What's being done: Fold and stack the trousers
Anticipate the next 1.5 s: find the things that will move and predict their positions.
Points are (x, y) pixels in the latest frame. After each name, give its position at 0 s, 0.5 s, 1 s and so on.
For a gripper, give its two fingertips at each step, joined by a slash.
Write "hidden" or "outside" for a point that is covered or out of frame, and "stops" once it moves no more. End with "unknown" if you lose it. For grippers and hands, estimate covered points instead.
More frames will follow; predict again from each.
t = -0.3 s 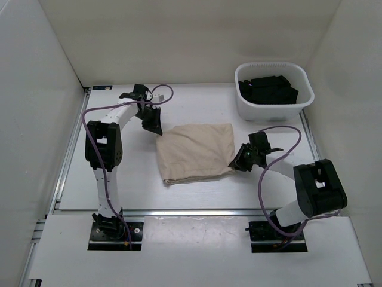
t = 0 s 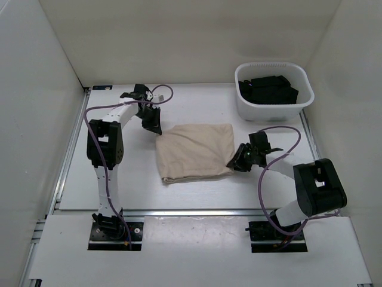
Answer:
robot's left gripper: (160, 133)/(161, 133) (123, 113)/(141, 113) (89, 175)/(111, 172) (86, 173)/(108, 169)
robot's right gripper: (228, 165)/(232, 167) (244, 147)/(262, 157) (269, 166)/(290, 178) (268, 167)/(290, 178)

